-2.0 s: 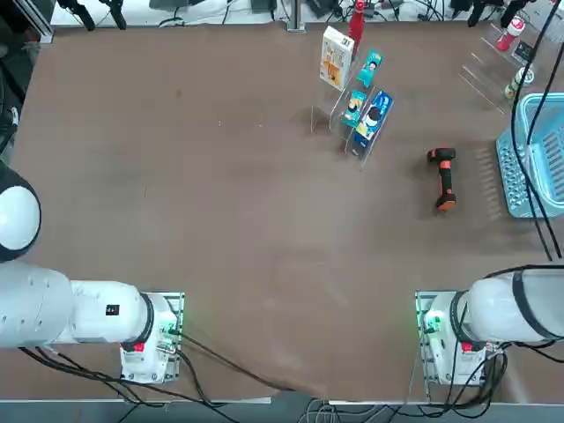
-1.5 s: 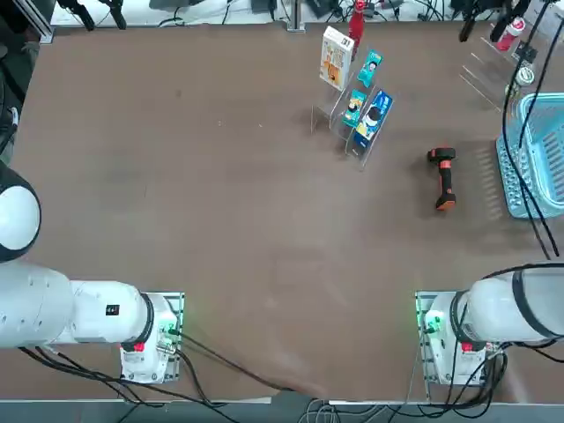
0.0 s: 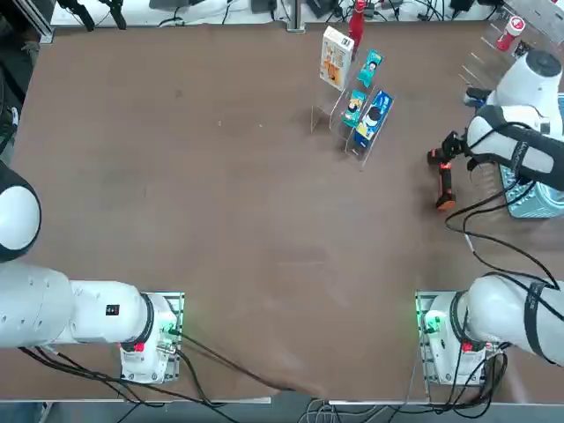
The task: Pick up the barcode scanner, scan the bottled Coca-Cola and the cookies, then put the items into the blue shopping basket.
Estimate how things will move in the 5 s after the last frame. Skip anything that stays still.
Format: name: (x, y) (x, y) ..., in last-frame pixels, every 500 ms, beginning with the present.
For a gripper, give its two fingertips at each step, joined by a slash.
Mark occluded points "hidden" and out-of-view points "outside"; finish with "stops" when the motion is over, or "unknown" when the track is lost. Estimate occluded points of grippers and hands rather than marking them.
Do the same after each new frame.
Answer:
black and orange barcode scanner: (443, 177) (443, 177) (443, 177) (443, 177) (443, 177) (444, 177) (450, 167) (447, 125) (437, 100) (426, 84) (415, 68)
right gripper: (441, 162)/(470, 168) (443, 170)/(470, 175) (442, 174)/(468, 179) (439, 175)/(464, 179) (437, 178)/(460, 181) (438, 179)/(454, 180) (444, 170)/(456, 171) (439, 128)/(451, 128) (431, 102)/(442, 104) (422, 84)/(431, 89) (414, 65)/(420, 74)

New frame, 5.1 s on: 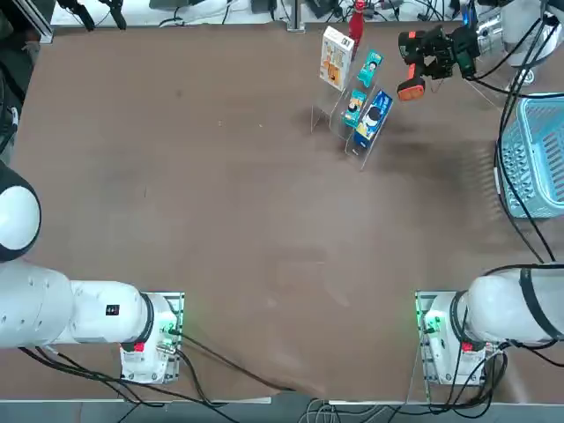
black and orange barcode scanner: (412, 64) (411, 58) (406, 58) (391, 77) (384, 83) (381, 82) (380, 80) (376, 86) (371, 95) stops
right gripper: (412, 61)/(418, 71) (409, 54)/(416, 67) (403, 54)/(410, 69) (388, 72)/(392, 86) (381, 79)/(384, 92) (379, 78)/(382, 91) (377, 75)/(381, 89) (373, 82)/(377, 95) (368, 91)/(371, 105) stops

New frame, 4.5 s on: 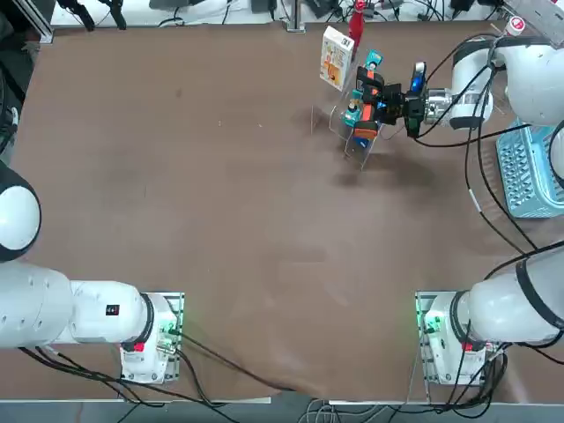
black and orange barcode scanner: (368, 101) (369, 99) (396, 100) (420, 115) (437, 134) (443, 157) (438, 173) (437, 172) (434, 176) stops
right gripper: (365, 97)/(368, 111) (366, 94)/(369, 108) (391, 95)/(397, 108) (415, 110)/(424, 117) (430, 131)/(441, 135) (436, 156)/(449, 157) (431, 174)/(443, 175) (430, 174)/(442, 174) (427, 176)/(445, 176) (424, 166)/(449, 164) (435, 107)/(462, 105)

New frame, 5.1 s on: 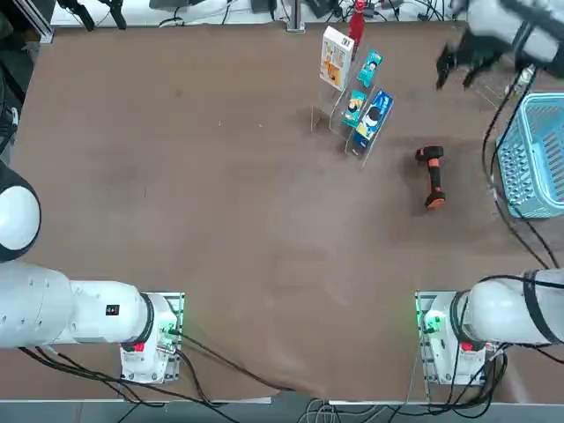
red Coca-Cola bottle: (355, 30) (355, 30) (355, 30) (355, 30) (355, 30) (355, 30) (355, 30) (355, 30) (364, 31) (399, 37) (446, 61)
right gripper: (439, 88)/(466, 86) outside outside outside (355, 3)/(372, 6) (353, 5)/(371, 11) (352, 8)/(369, 15) (354, 9)/(367, 14) (364, 9)/(375, 13) (400, 11)/(412, 14) (418, 12)/(431, 15)

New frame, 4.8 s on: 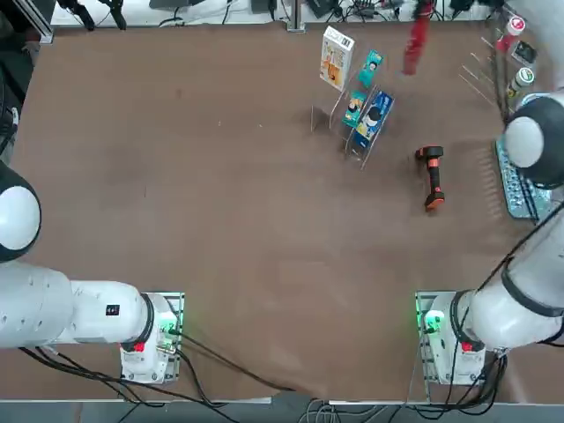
red Coca-Cola bottle: (417, 41) (475, 81) (533, 122) (558, 144) (551, 146) (551, 147) (551, 147) (551, 146) (551, 146) hidden hidden
right gripper: (418, 12)/(431, 15) outside outside outside (560, 134)/(562, 144) (556, 133)/(562, 146) (551, 109)/(562, 128) (517, 47)/(542, 55) (441, 28)/(463, 27) (372, 26)/(393, 16) (336, 46)/(356, 29)

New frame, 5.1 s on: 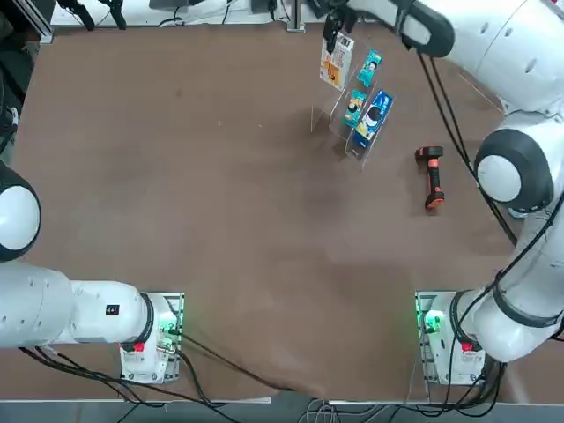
white and orange cookie box: (336, 58) (336, 58) (336, 58) (336, 58) (345, 56) (377, 49) (471, 28) (533, 67) (556, 110) (559, 150) (554, 154)
right gripper: (330, 51)/(348, 33) (333, 46)/(350, 26) (329, 51)/(345, 31) (329, 56)/(341, 38) (339, 52)/(349, 35) (374, 38)/(384, 25) (473, 4)/(485, 0) (516, 20)/(528, 11) outside outside (559, 141)/(562, 137)

